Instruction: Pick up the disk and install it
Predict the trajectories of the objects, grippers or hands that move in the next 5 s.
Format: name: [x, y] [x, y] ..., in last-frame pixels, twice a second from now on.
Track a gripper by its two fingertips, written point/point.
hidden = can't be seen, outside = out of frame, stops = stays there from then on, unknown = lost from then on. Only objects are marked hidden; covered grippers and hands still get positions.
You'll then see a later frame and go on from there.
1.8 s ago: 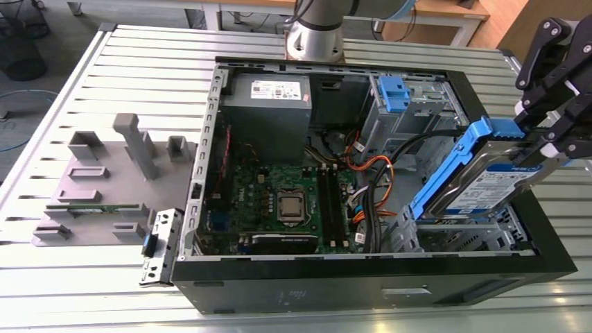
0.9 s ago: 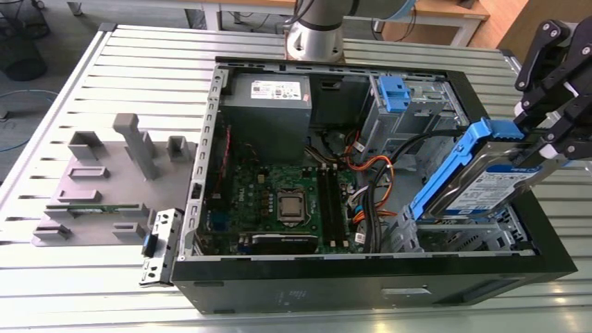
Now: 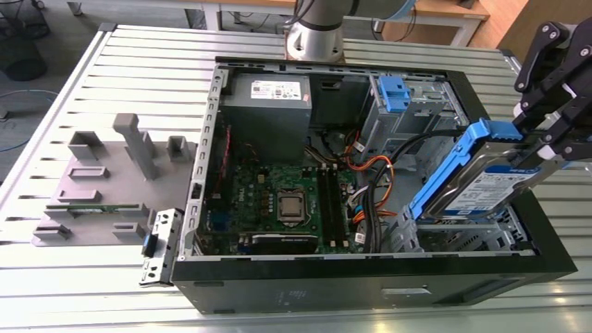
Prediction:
hard disk in blue caddy: [486, 179] [483, 181] [480, 183] [477, 187] [473, 191] [470, 194] [466, 198] [462, 202] [458, 206] [454, 210] [451, 213]
gripper: [507, 141]/[519, 162] [505, 144]/[516, 164] [501, 147]/[512, 168] [497, 151]/[508, 172] [493, 156]/[503, 176] [488, 161]/[498, 181] [483, 166]/[493, 185] [478, 171]/[487, 191] [472, 177]/[480, 197] [468, 181]/[476, 201] [464, 185]/[472, 204]

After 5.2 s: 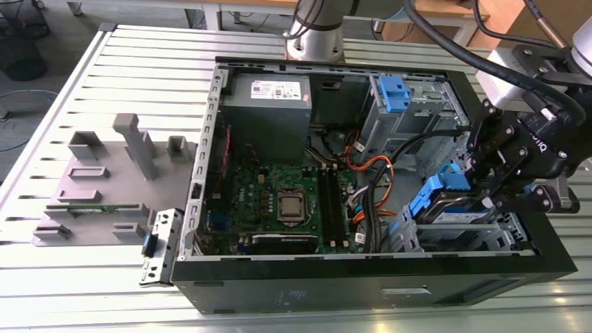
hard disk in blue caddy: [450, 214] [448, 216] [447, 217] [445, 219] [435, 229] [431, 233] stops

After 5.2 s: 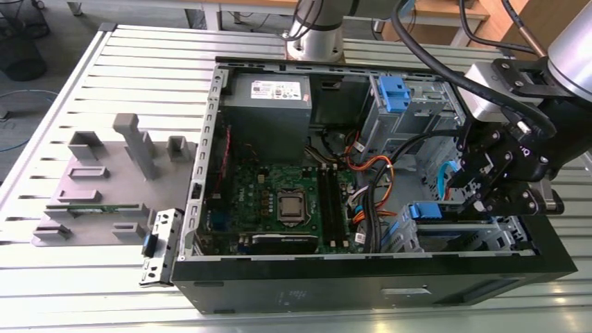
gripper: [455, 186]/[465, 209] [456, 185]/[465, 209] [456, 185]/[466, 209] [457, 183]/[468, 207] [460, 181]/[470, 205] [460, 180]/[471, 204] [460, 179]/[471, 203] [462, 178]/[473, 202] [463, 175]/[474, 199] [461, 169]/[471, 193] [459, 166]/[469, 190]

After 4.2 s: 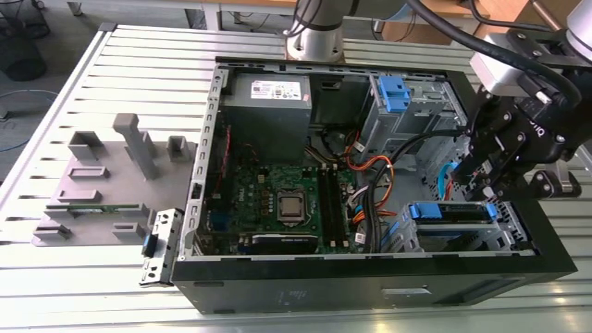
gripper: [462, 173]/[473, 197] [460, 168]/[470, 191] [460, 166]/[470, 189] [465, 167]/[475, 190] [464, 169]/[474, 192] [462, 172]/[472, 194] [461, 173]/[472, 195] [461, 173]/[471, 195] [464, 180]/[468, 189] [465, 183]/[467, 187] [464, 187]/[466, 191]

